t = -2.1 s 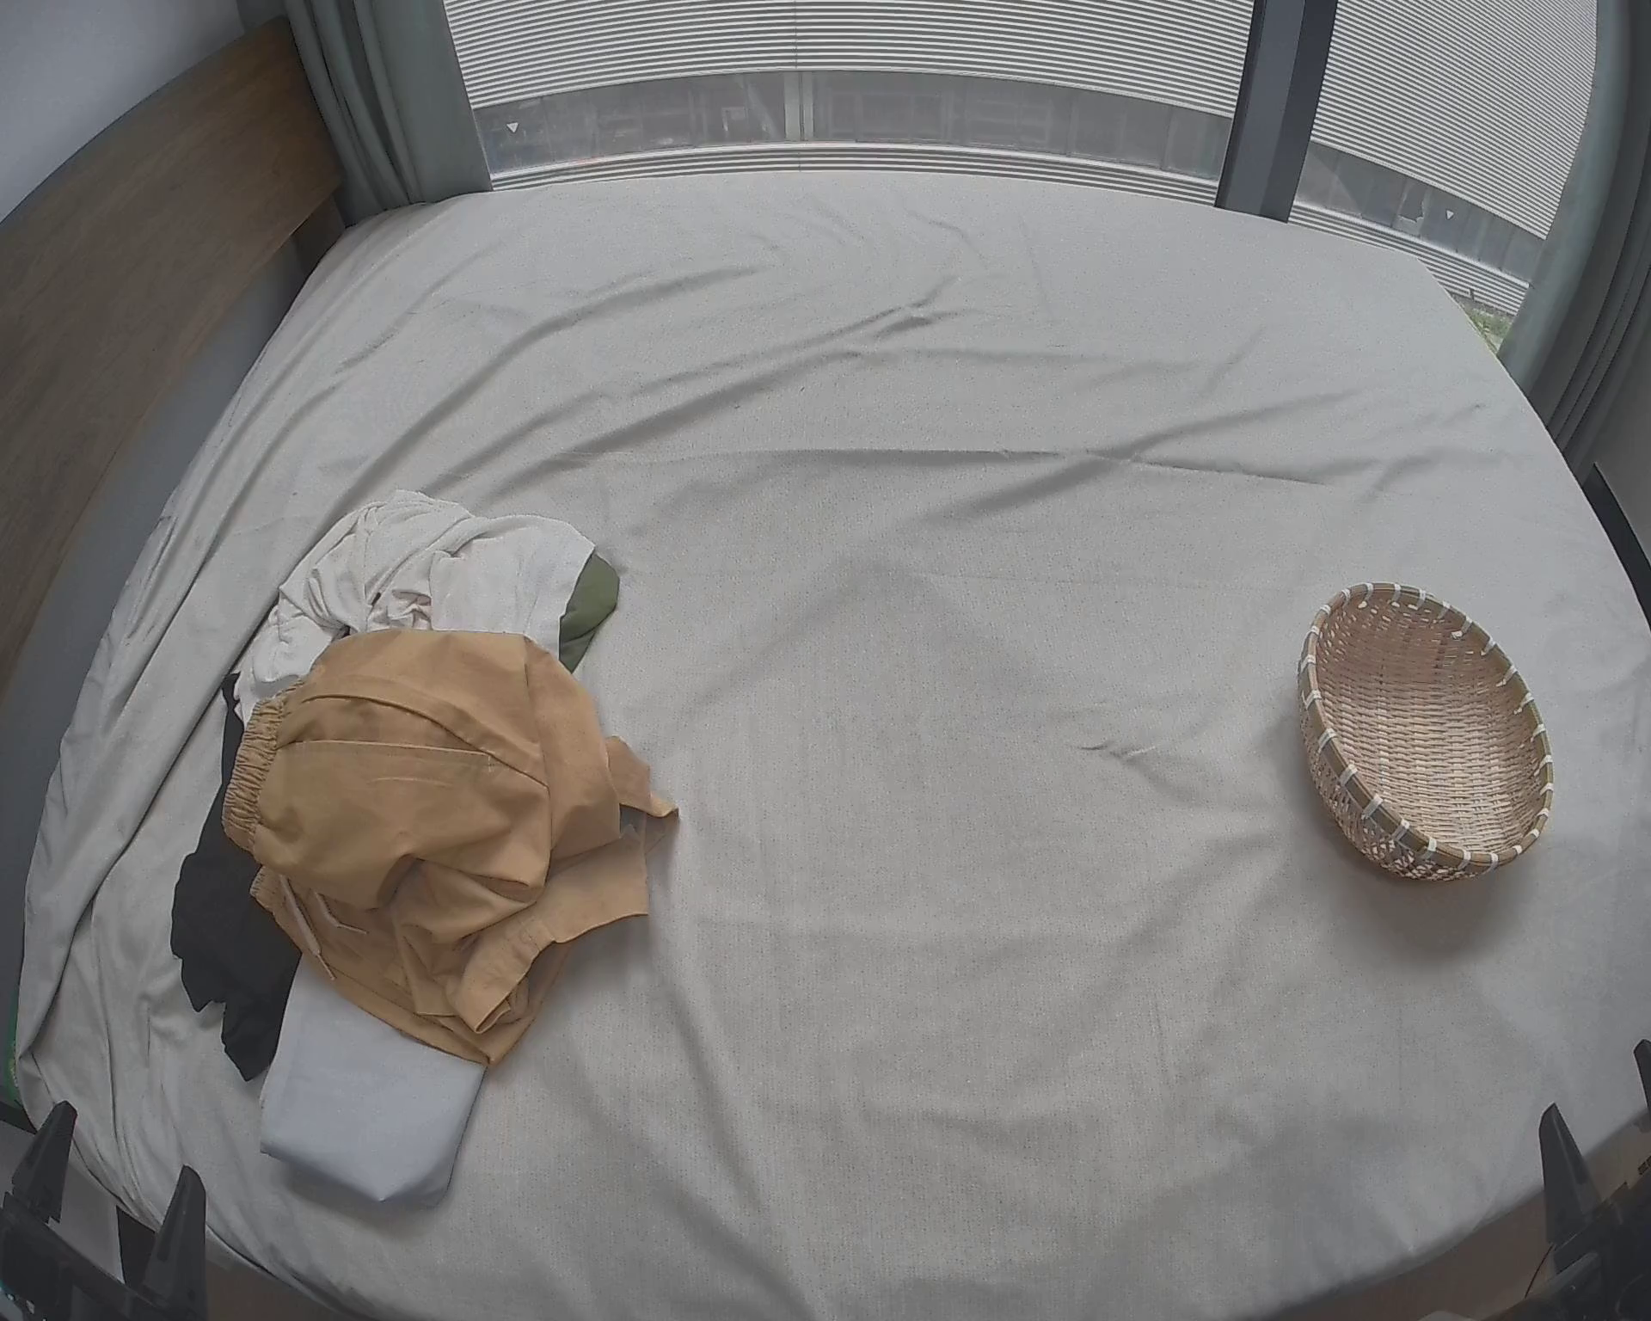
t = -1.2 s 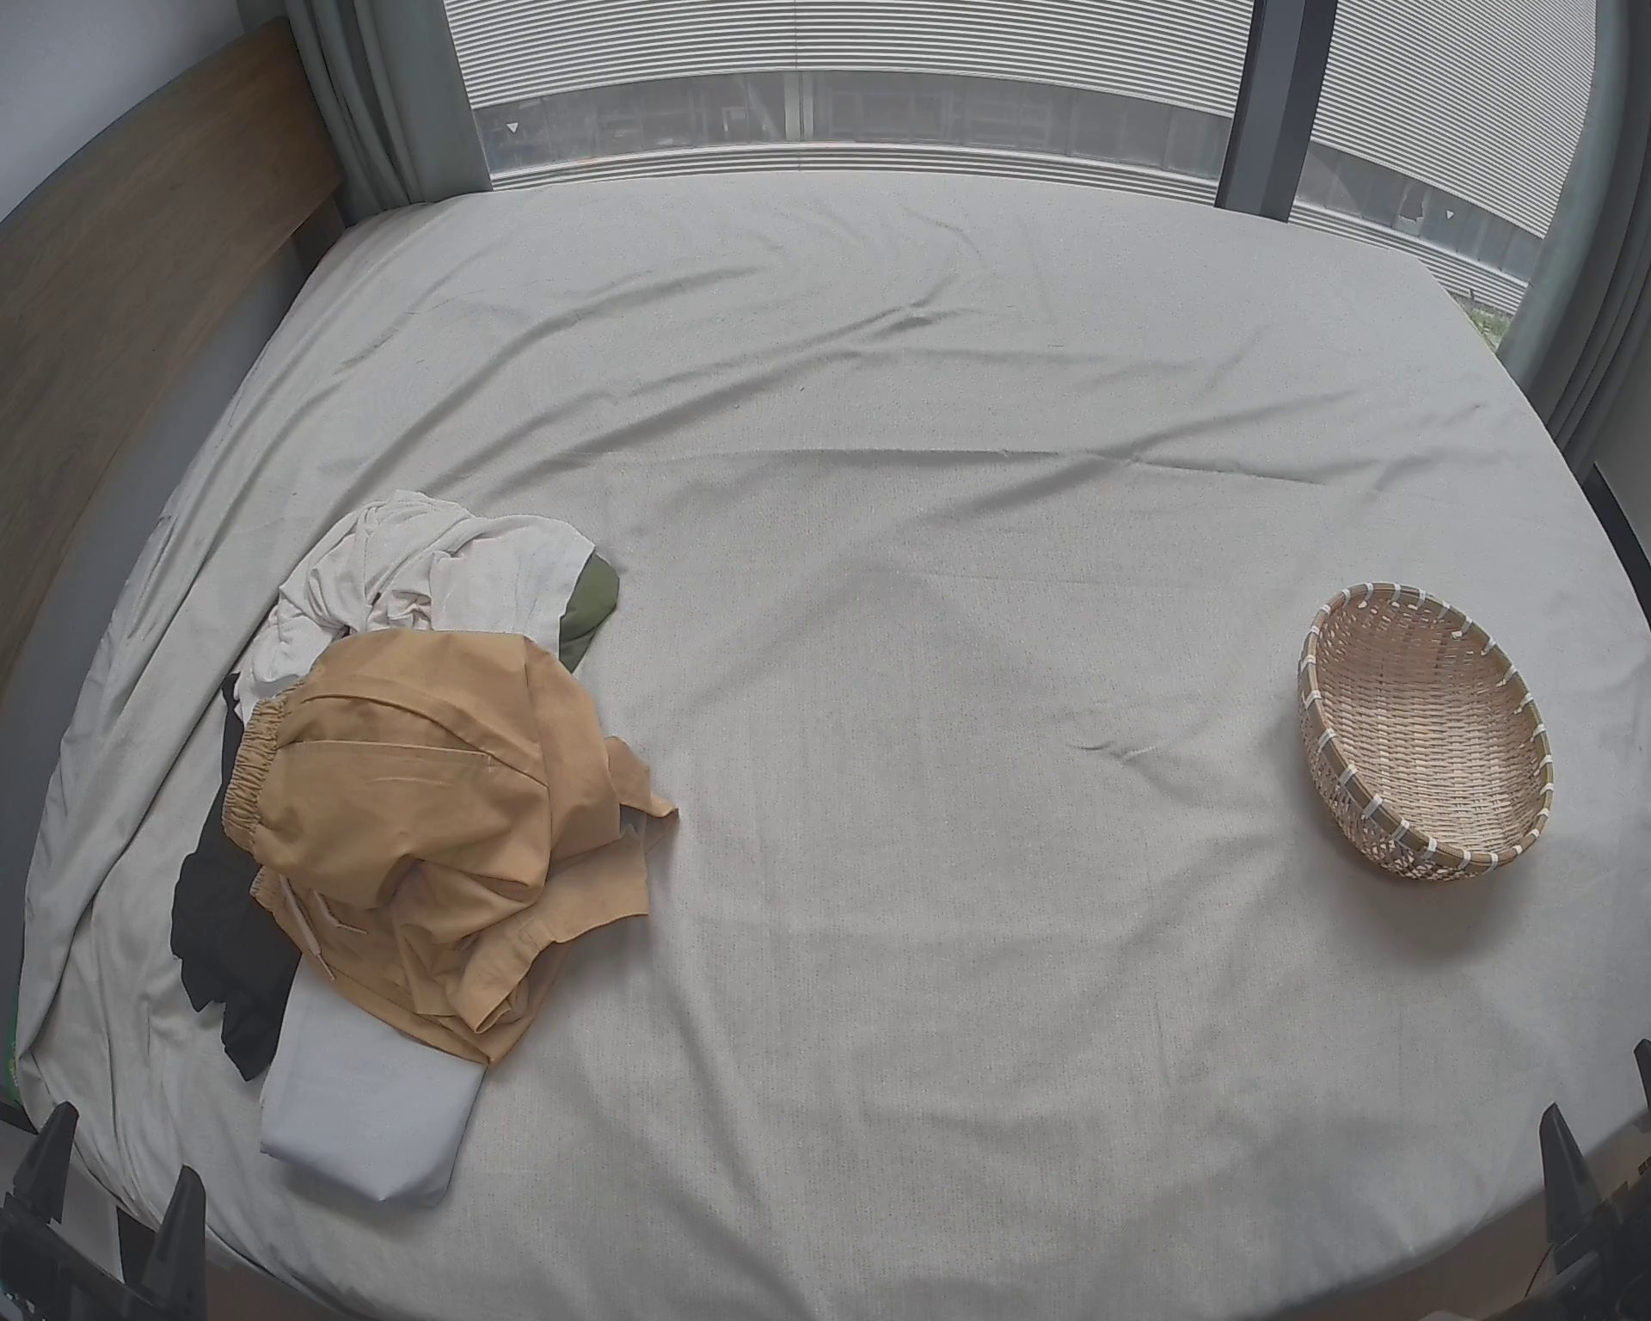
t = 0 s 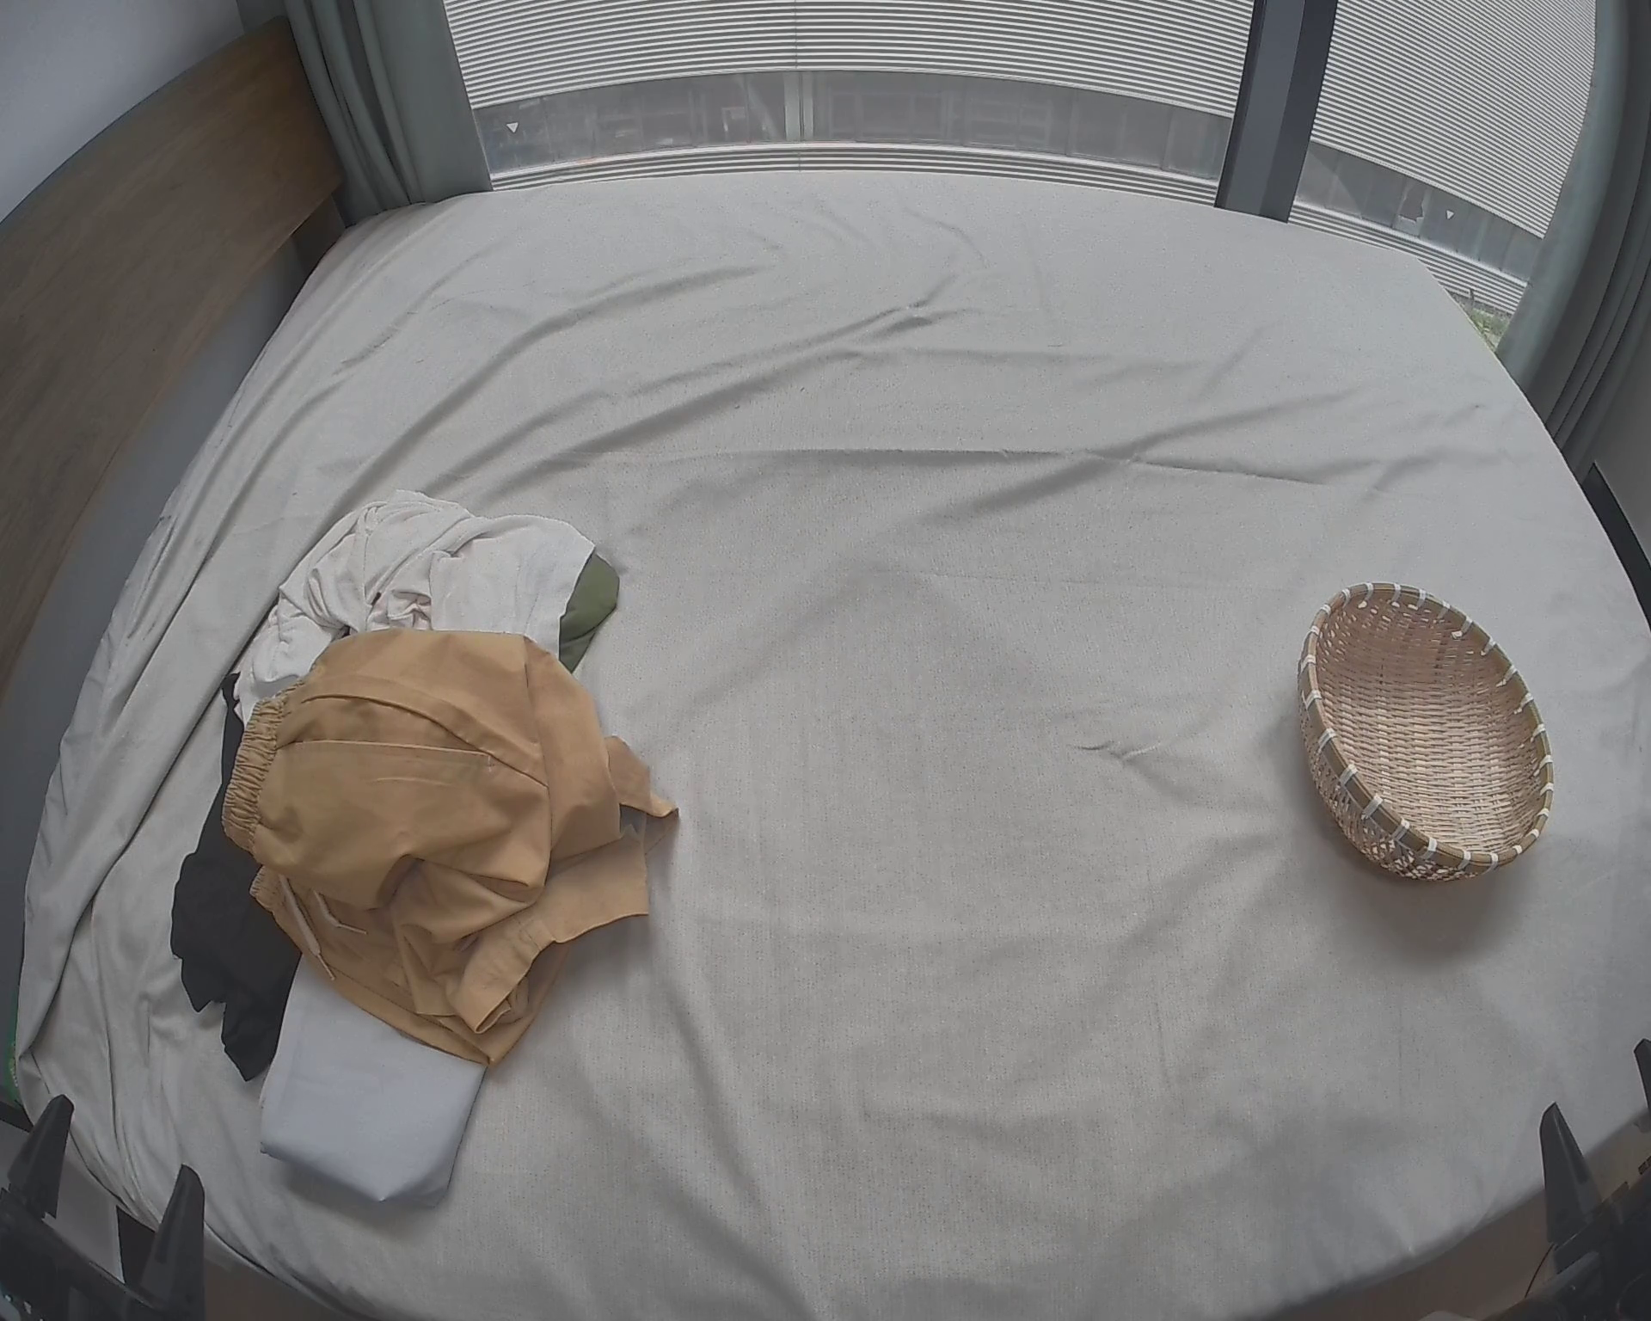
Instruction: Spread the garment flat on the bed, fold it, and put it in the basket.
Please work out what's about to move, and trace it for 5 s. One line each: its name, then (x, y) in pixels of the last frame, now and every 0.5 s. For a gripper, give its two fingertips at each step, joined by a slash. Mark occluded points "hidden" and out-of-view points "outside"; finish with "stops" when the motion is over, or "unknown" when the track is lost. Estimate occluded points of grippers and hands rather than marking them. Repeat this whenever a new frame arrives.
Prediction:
tan drawstring shorts: (433, 826) (433, 826) (433, 826) (433, 826) (433, 826) (433, 826) (433, 826) (433, 826) (435, 821) (453, 805) (537, 813)
robot's left gripper: (61, 1092)/(177, 1163) (44, 948)/(114, 1002) (244, 931)/(330, 930) (337, 1009)/(429, 993) (372, 1019)/(463, 995) (404, 1044)/(494, 1022) (421, 1048)/(508, 1027) (427, 1033)/(513, 1012) (441, 1000)/(519, 967) (497, 974)/(505, 971) (635, 882)/(642, 877)

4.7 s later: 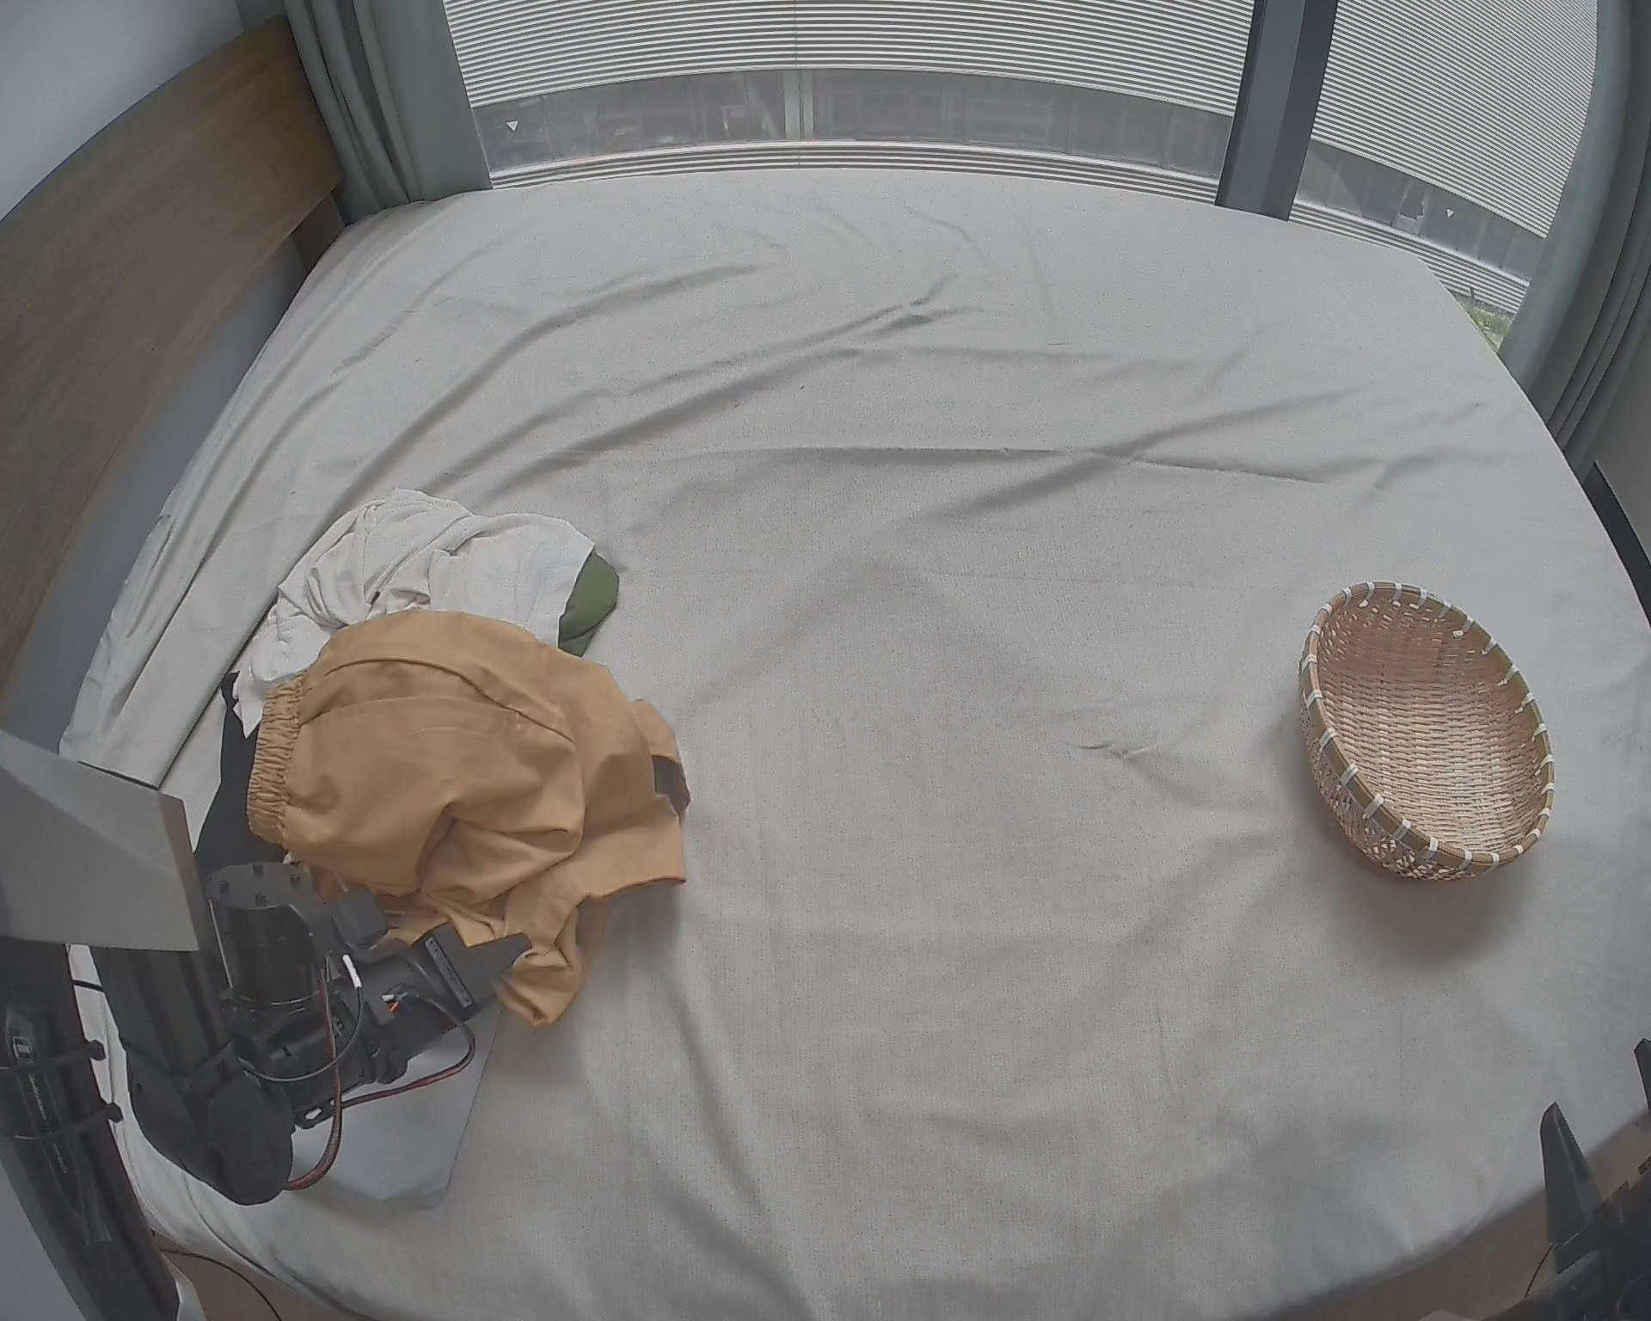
tan drawstring shorts: (464, 797) (586, 823) (708, 849) (767, 894) (794, 927) (797, 931) (797, 931) (797, 931) (799, 931) (810, 927) (814, 925)
robot's left gripper: (530, 934)/(537, 929) (708, 878)/(716, 875) (864, 916)/(873, 914) (970, 988)/(981, 987) (864, 1045)/(976, 1035) (731, 1052)/(842, 1040) (553, 977)/(641, 936) (487, 955)/(565, 902) (521, 939)/(588, 874) (557, 891)/(612, 811) (578, 844)/(630, 760)

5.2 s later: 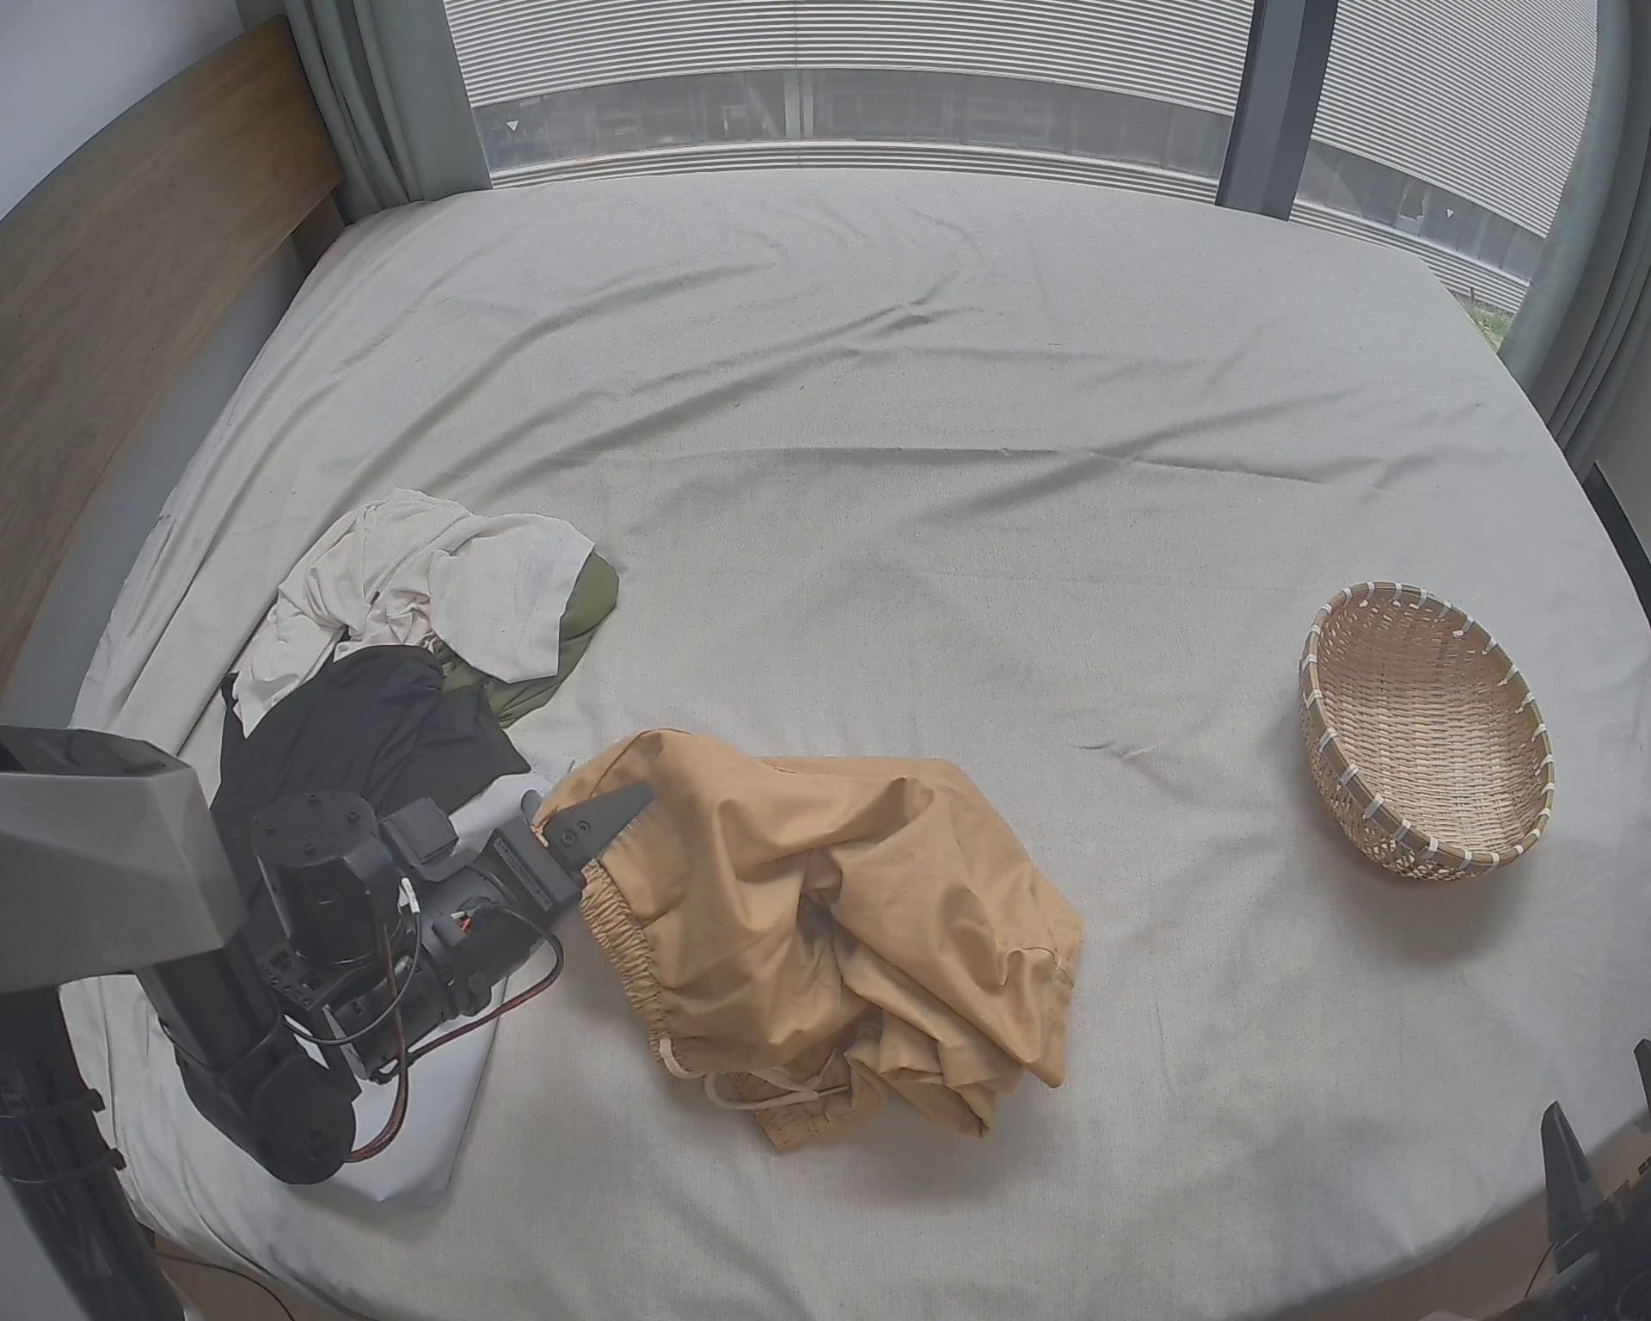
tan drawstring shorts: (815, 924) (815, 923) (817, 921) (828, 921) (823, 913) (813, 911) (813, 916) (828, 859) (824, 838) (817, 796) (814, 785)
robot's left gripper: (588, 868)/(652, 798) (599, 831)/(661, 759) (596, 751)/(635, 652) (626, 785)/(686, 706) (653, 744)/(656, 740) (661, 678)/(664, 674) (684, 682)/(688, 684) (767, 559)/(771, 559) (761, 530)/(765, 529) (745, 427)/(749, 424) (759, 450)/(763, 448)
robot's right gripper: (1560, 1098)/(1645, 1039) (1560, 1098)/(1645, 1039) (1561, 1098)/(1644, 1039) (1561, 1097)/(1644, 1040) (1561, 1098)/(1644, 1039) (1560, 1098)/(1644, 1039) (1560, 1098)/(1645, 1039) (1560, 1098)/(1644, 1040) (1560, 1099)/(1644, 1040) (1560, 1098)/(1644, 1039) (1620, 1046)/outside

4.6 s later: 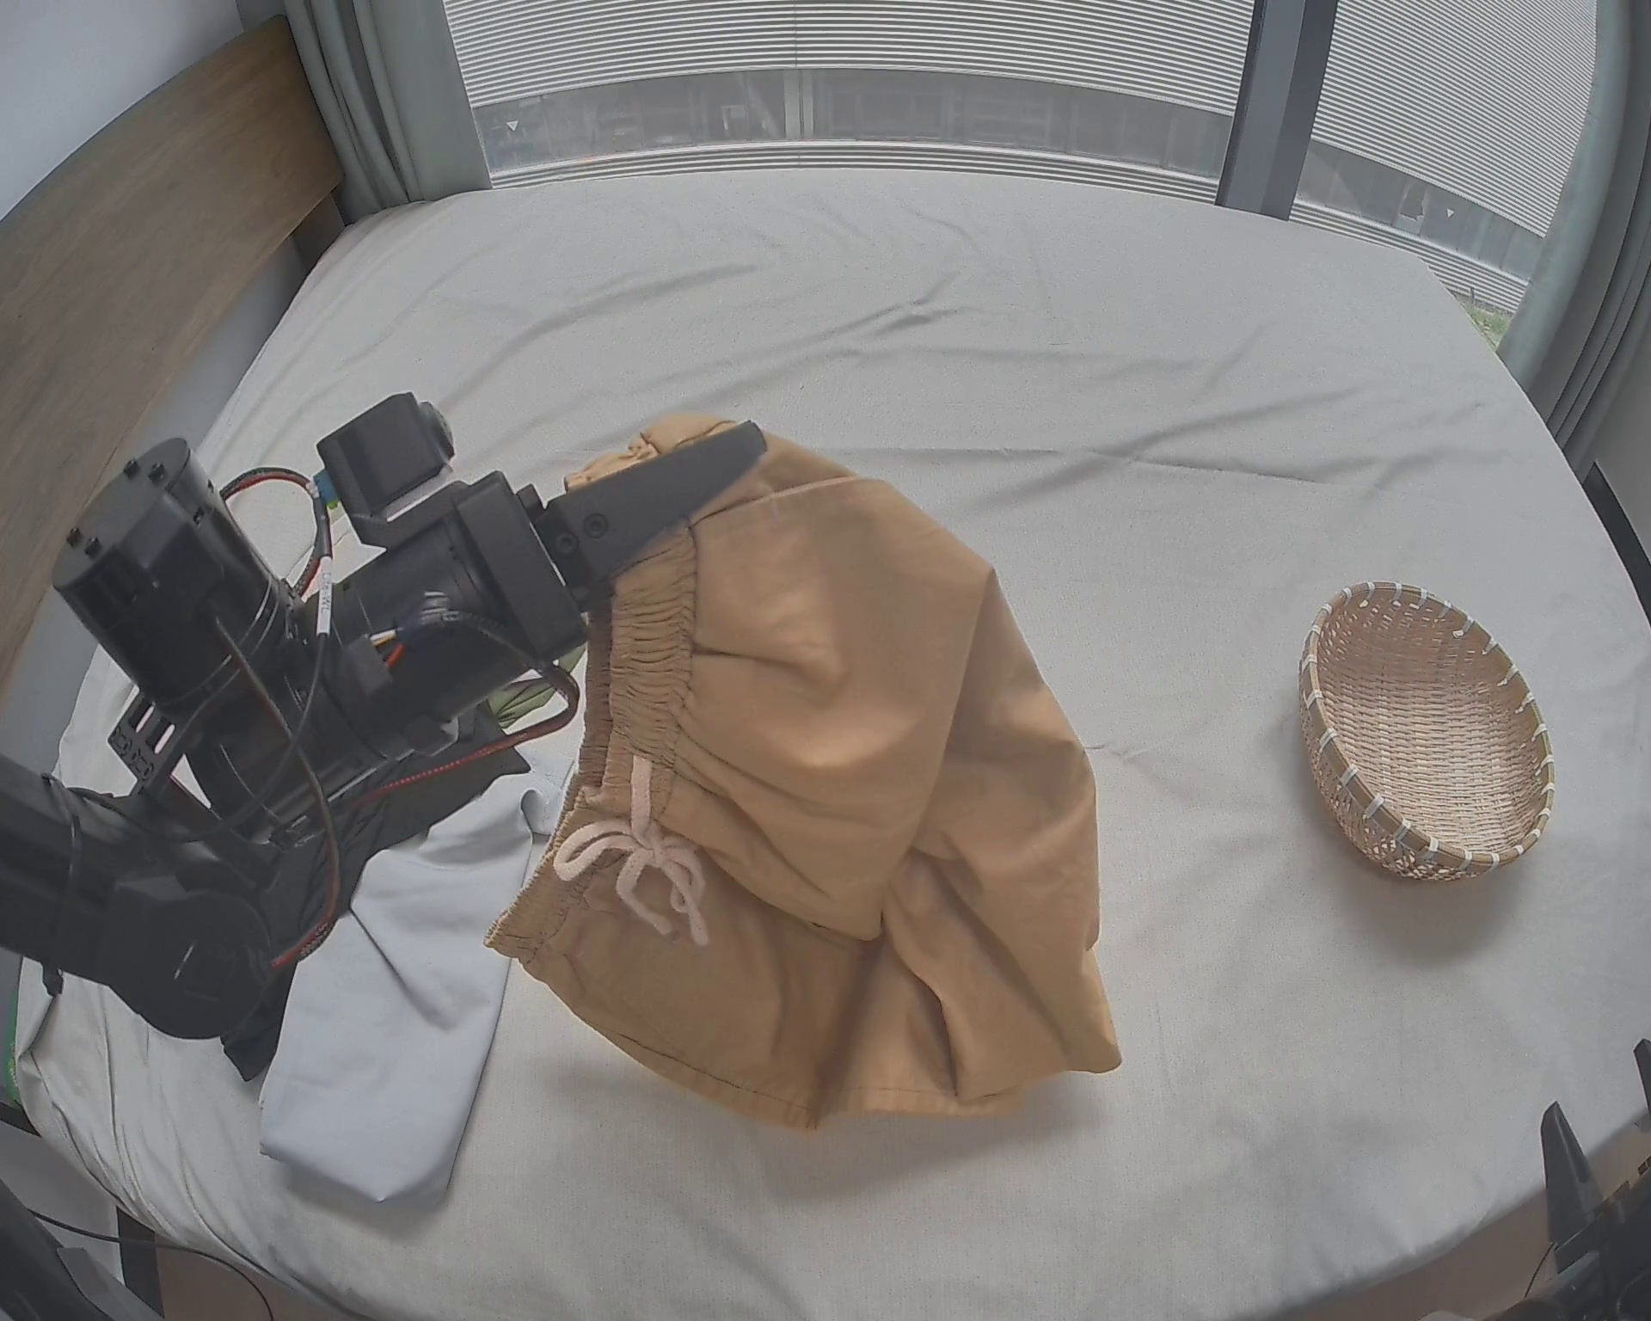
robot's left gripper: (750, 442)/(754, 440) (759, 445)/(764, 442) (751, 431)/(755, 428) (734, 420)/(738, 418) (720, 413)/(724, 411) stops
robot's right gripper: (1560, 1098)/(1644, 1039) outside (1605, 889)/(1618, 883) (1414, 812)/(1452, 853) (1266, 915)/(1334, 949) (1138, 966)/(1212, 1003) (1091, 981)/(1168, 1017) (1097, 972)/(1172, 1012) (1023, 965)/(1096, 1011) (1013, 975)/(1049, 1003) (1085, 929)/(1088, 932)

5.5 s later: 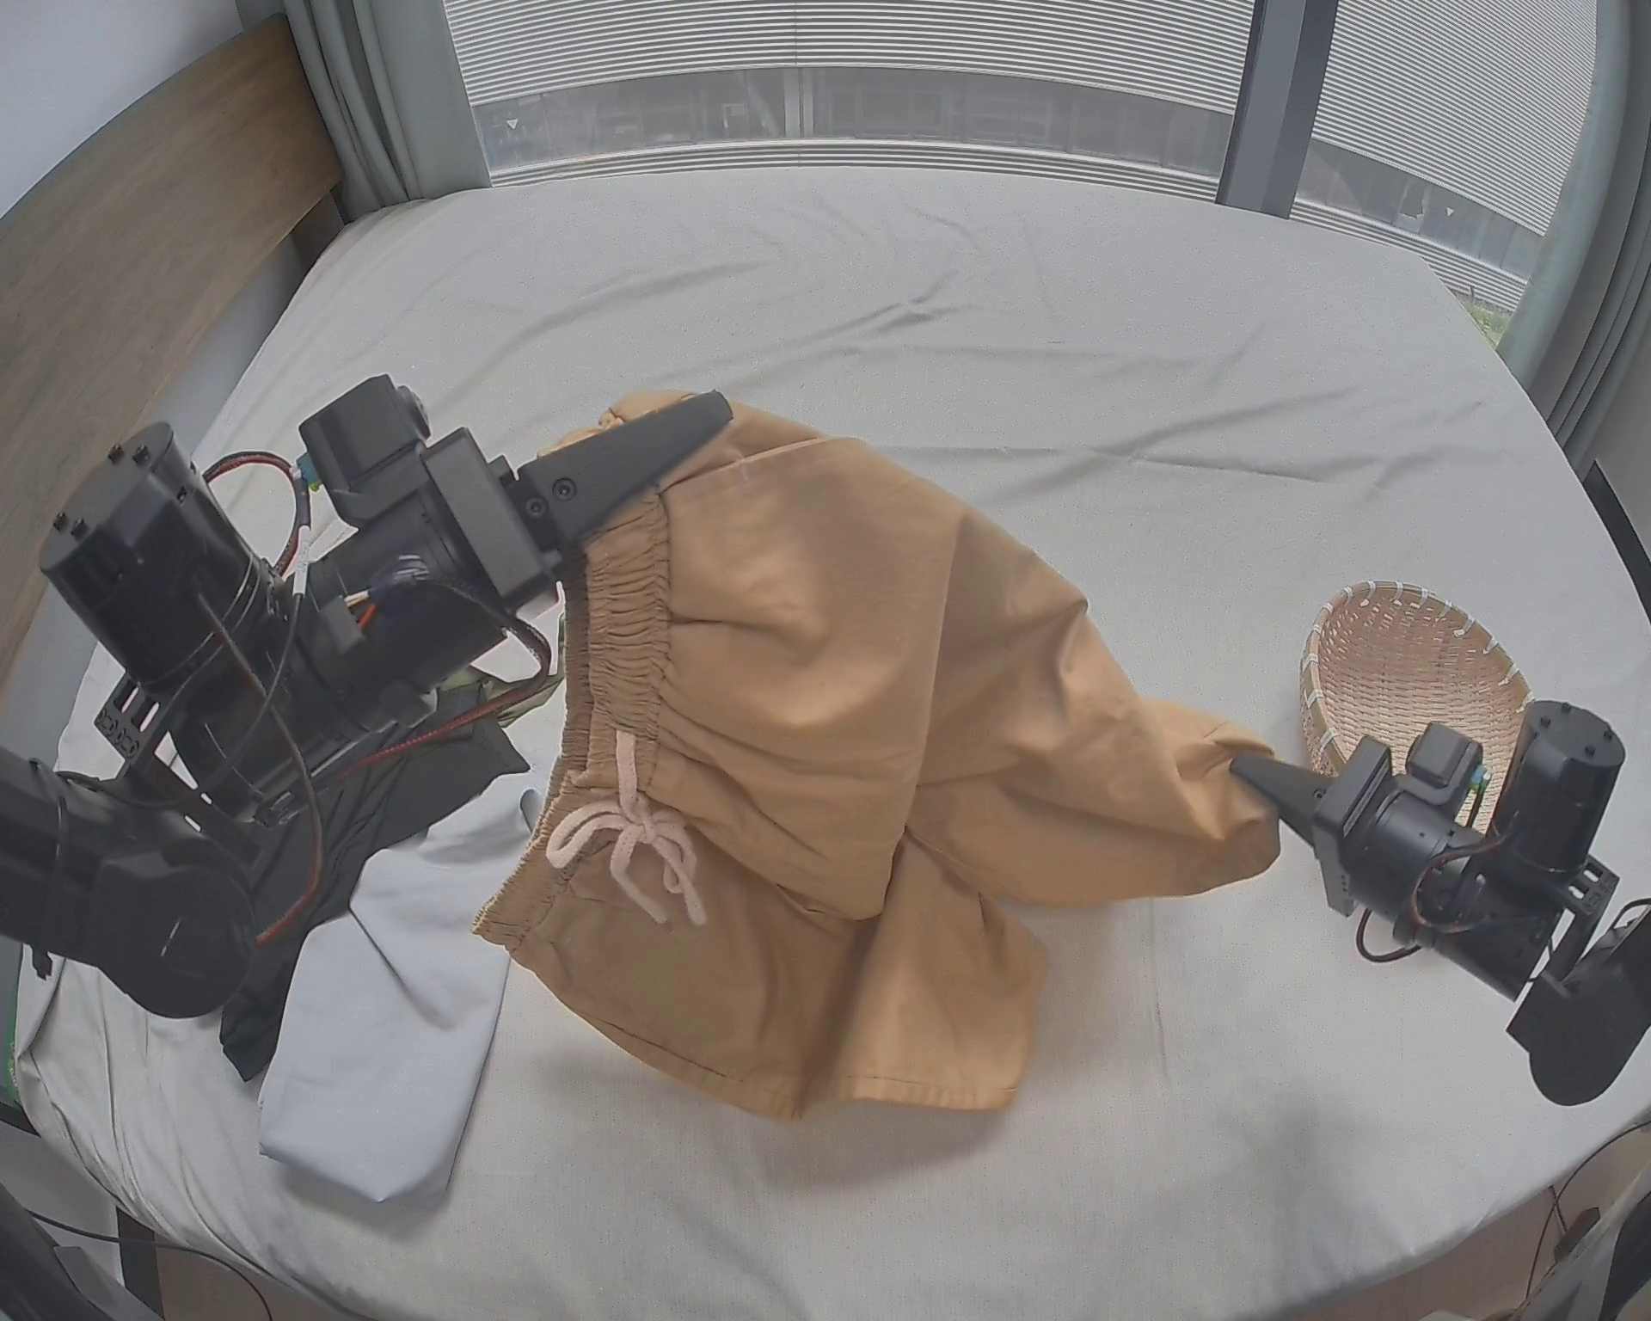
tan drawstring shorts: (833, 764) (851, 802) (836, 859) (828, 865) stops
robot's left gripper: (712, 405)/(715, 400) (696, 542)/(699, 536) (650, 634)/(654, 630) (628, 637)/(632, 633) (627, 654)/(632, 651) stops
robot's right gripper: (1248, 741)/(1249, 745) (1282, 691)/(1283, 694) (1211, 839)/(1214, 841) (1135, 897)/(1194, 929) (1122, 880)/(1180, 921) (1180, 815)/(1236, 859) (1063, 901)/(1128, 928) (1002, 997)/(1075, 1015) (1106, 902)/(1179, 926) (1106, 906)/(1179, 935) (1080, 883)/(1146, 925)

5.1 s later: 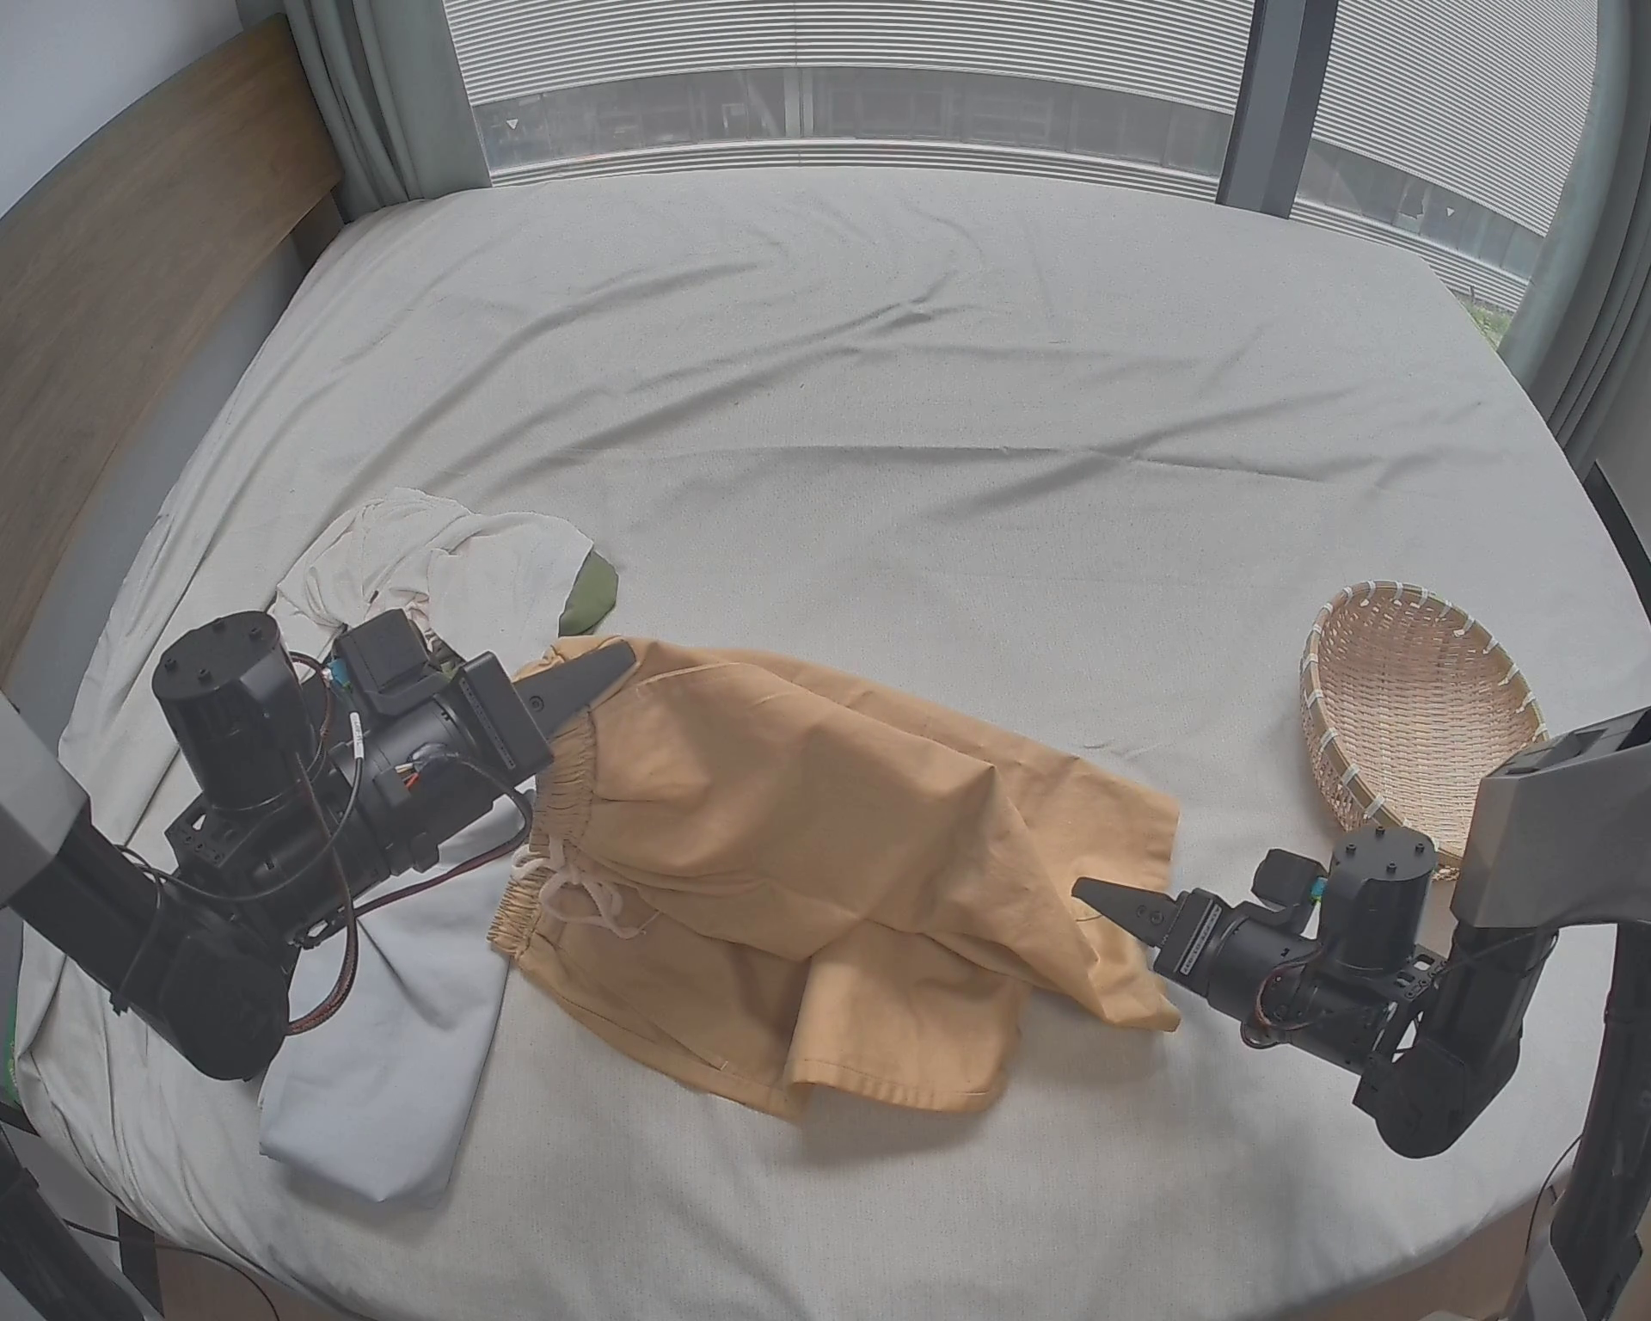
tan drawstring shorts: (823, 869) (823, 871) (823, 872) (824, 872) (825, 872) (824, 873) (822, 874) (821, 864) (822, 820) (824, 761) (831, 738)
robot's left gripper: (621, 655)/(625, 652) (623, 664)/(627, 661) (623, 666)/(627, 663) (621, 665)/(626, 662) (622, 666)/(626, 664) (621, 671)/(625, 668) (621, 670)/(625, 668) (611, 636)/(615, 633) (588, 526)/(592, 524) (541, 444)/(542, 441) (499, 392)/(499, 390)
robot's right gripper: (1084, 878)/(1149, 920) (1095, 860)/(1158, 904) (1081, 869)/(1145, 912) (1121, 889)/(1127, 893) (1135, 884)/(1147, 893) (1070, 870)/(1131, 912) (1068, 867)/(1117, 901) (1109, 881)/(1112, 883) (1207, 760)/(1209, 763) (1321, 598)/(1322, 602) (1403, 451)/(1403, 456)

